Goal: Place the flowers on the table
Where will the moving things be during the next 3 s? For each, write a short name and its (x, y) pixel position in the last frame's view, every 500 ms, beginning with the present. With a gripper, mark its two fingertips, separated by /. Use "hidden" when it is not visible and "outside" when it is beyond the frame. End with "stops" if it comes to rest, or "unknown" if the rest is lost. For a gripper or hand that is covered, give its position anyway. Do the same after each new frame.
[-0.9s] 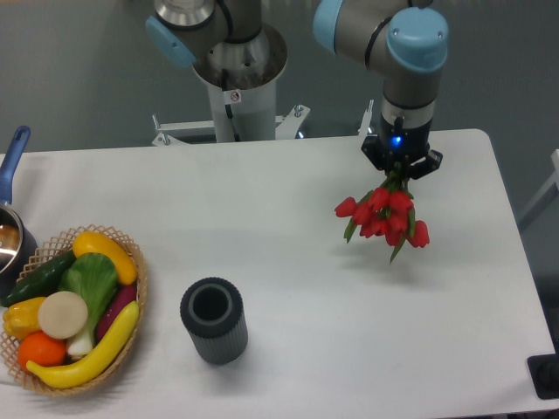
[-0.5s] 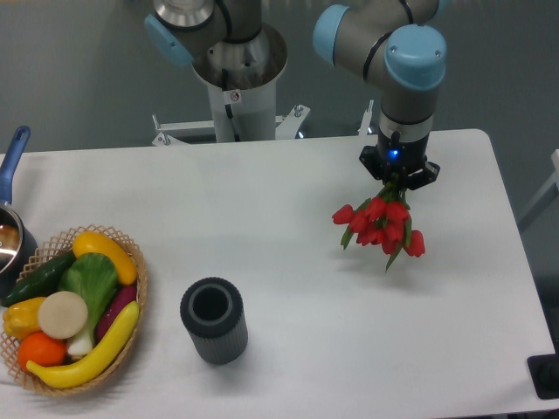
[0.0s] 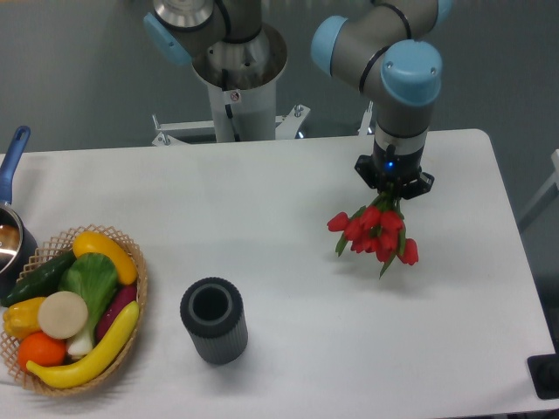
bunch of red tulips: (383, 216) (381, 253) (376, 268) (372, 283) (369, 295) stops
gripper: (391, 201)/(385, 199) (391, 240)/(384, 238) (388, 265)/(379, 262) (391, 276)/(375, 270) (406, 277)/(359, 261) (416, 249)/(366, 236) (405, 218)/(358, 203)

